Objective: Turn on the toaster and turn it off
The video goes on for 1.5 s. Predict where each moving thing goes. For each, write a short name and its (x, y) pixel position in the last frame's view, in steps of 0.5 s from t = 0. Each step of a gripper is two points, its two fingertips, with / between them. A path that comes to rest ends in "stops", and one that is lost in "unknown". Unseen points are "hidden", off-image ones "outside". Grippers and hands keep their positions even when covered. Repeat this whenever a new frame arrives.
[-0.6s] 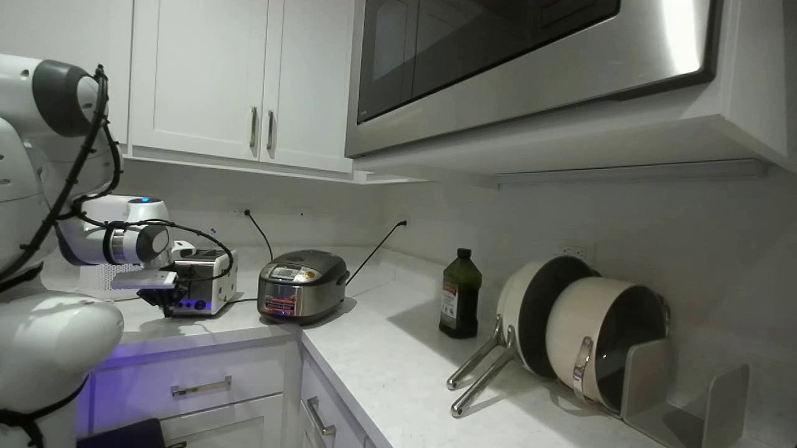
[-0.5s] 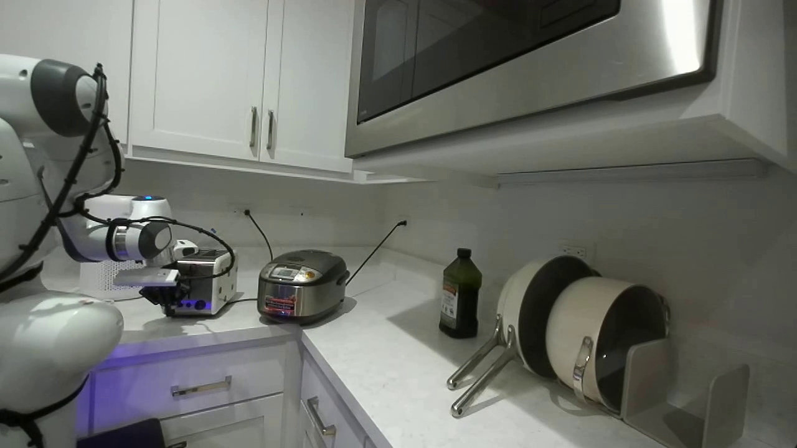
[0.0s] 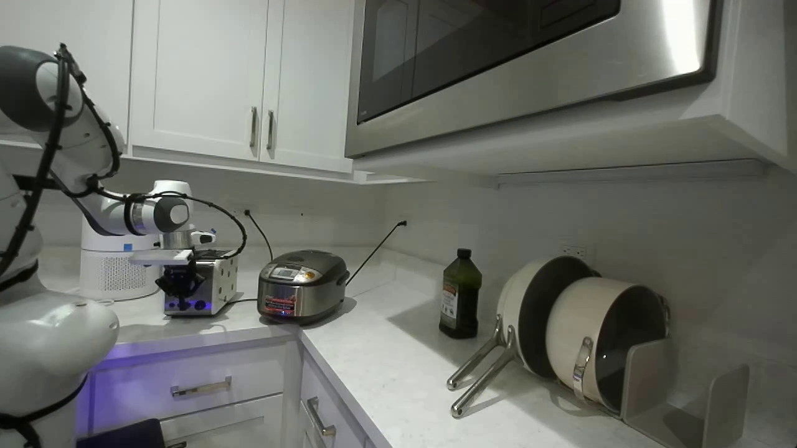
gripper: (185, 309)/(185, 309) (188, 296)/(187, 296) (193, 282)/(177, 281) (195, 273)/(172, 266)

